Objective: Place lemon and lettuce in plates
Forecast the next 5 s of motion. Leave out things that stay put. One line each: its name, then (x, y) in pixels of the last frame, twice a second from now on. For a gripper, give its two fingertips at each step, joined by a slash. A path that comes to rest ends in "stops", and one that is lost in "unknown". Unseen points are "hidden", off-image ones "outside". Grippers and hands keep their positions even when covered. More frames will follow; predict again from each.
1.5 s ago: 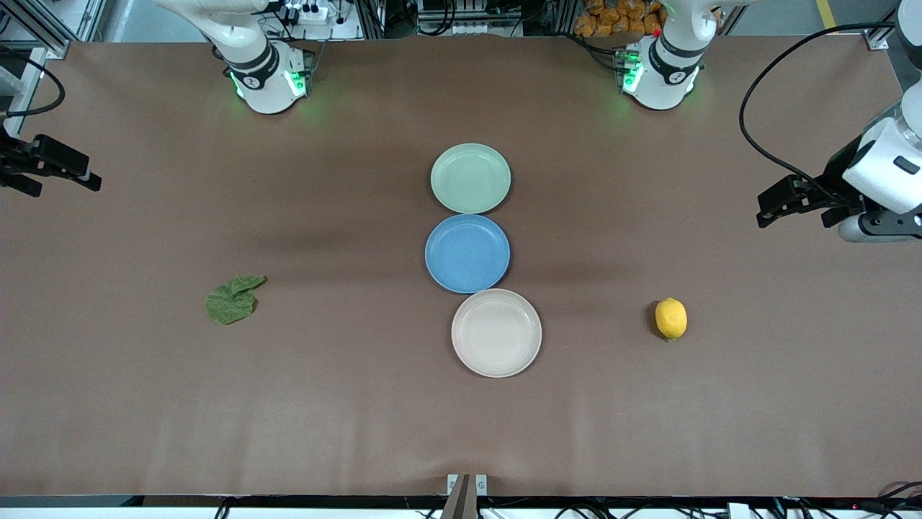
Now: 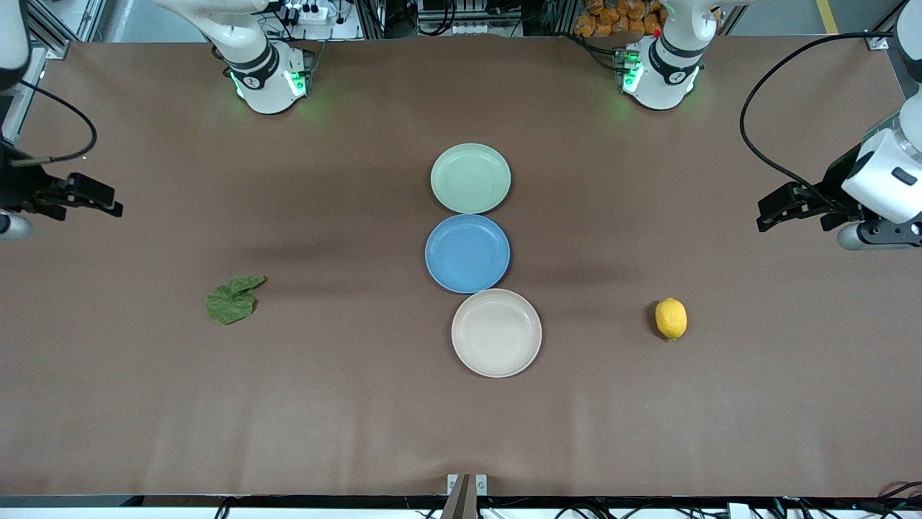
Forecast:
green lettuce leaf: (233, 300) (233, 300) (233, 300) (233, 300) (233, 300) (233, 300) (233, 300) (234, 299) (235, 295) (233, 288) (272, 279)
robot's left gripper: (761, 227)/(819, 226) (745, 240)/(800, 239) (725, 276)/(775, 275) (725, 298)/(773, 296) (714, 318)/(758, 314) (689, 320)/(730, 318) (663, 322)/(701, 321) (653, 325)/(688, 323) (647, 324)/(682, 322) (647, 325)/(681, 324) (653, 326)/(675, 325)
robot's right gripper: (68, 216)/(120, 212) (99, 241)/(146, 239) (128, 269)/(171, 268) (152, 273)/(191, 276) (177, 282)/(211, 289) (203, 287)/(233, 300) (215, 284)/(244, 297) (221, 286)/(245, 297) (235, 289)/(236, 290) (232, 281)/(234, 282) (271, 272)/(274, 273)

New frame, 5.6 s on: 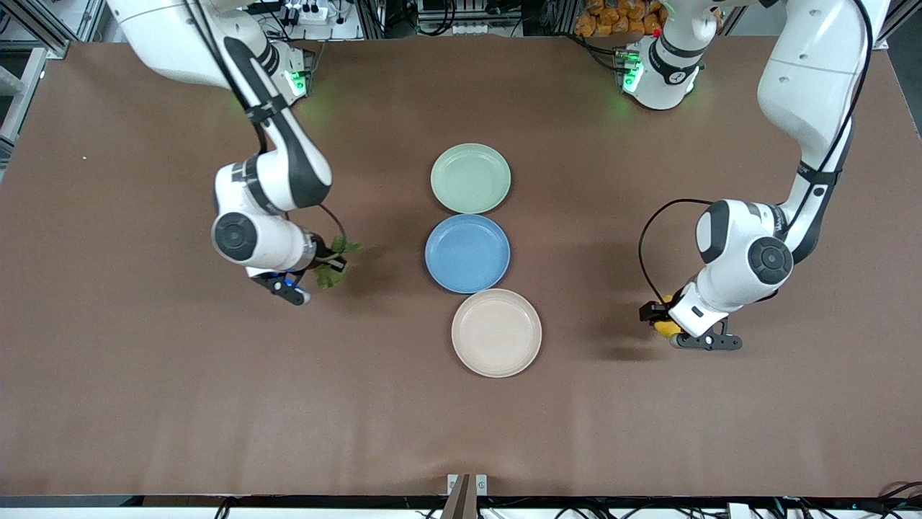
green lettuce leaf: (334, 264) (385, 242) (419, 218) (445, 191) (461, 183) (462, 196) stops
yellow lemon: (667, 317) (628, 319) (576, 322) (527, 326) (504, 327) stops
robot's left gripper: (649, 323)/(672, 325) (620, 325)/(645, 328) (545, 326)/(570, 327) (506, 336)/(530, 334) (488, 335)/(510, 332) (485, 338)/(514, 334) (486, 341)/(522, 335) (533, 341)/(573, 333) (610, 338)/(652, 334) (668, 327)/(709, 325) (692, 320)/(736, 317)
robot's right gripper: (335, 255)/(338, 256) (389, 231)/(392, 233) (421, 205)/(424, 207) (444, 180)/(448, 184) (453, 162)/(465, 176) (446, 159)/(471, 187) (405, 202)/(433, 228) (347, 238)/(378, 261) (298, 258)/(330, 279) (254, 269)/(288, 286) (217, 271)/(252, 282)

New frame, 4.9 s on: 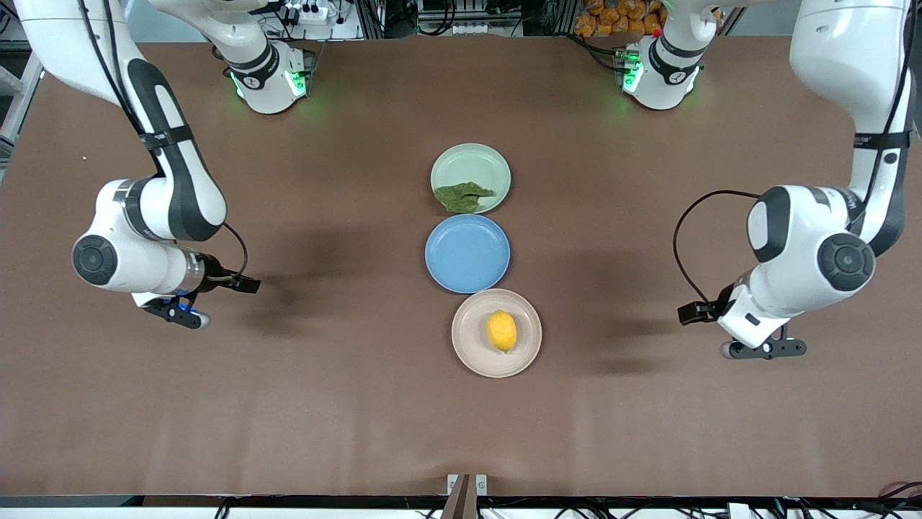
robot's left gripper: (685, 321)/(727, 319) (709, 302)/(756, 299) (734, 265)/(785, 261) (761, 227)/(815, 224) (764, 217)/(820, 215) (761, 198)/(821, 199) (766, 190)/(827, 191) (767, 196)/(827, 195) (770, 200)/(830, 198) stops
robot's right gripper: (222, 272)/(257, 284) (199, 259)/(238, 267) (156, 258)/(201, 258) (80, 239)/(134, 236) (26, 180)/(88, 177) (23, 164)/(86, 160) (21, 162)/(84, 159) (37, 165)/(97, 165) (41, 173)/(100, 173) stops

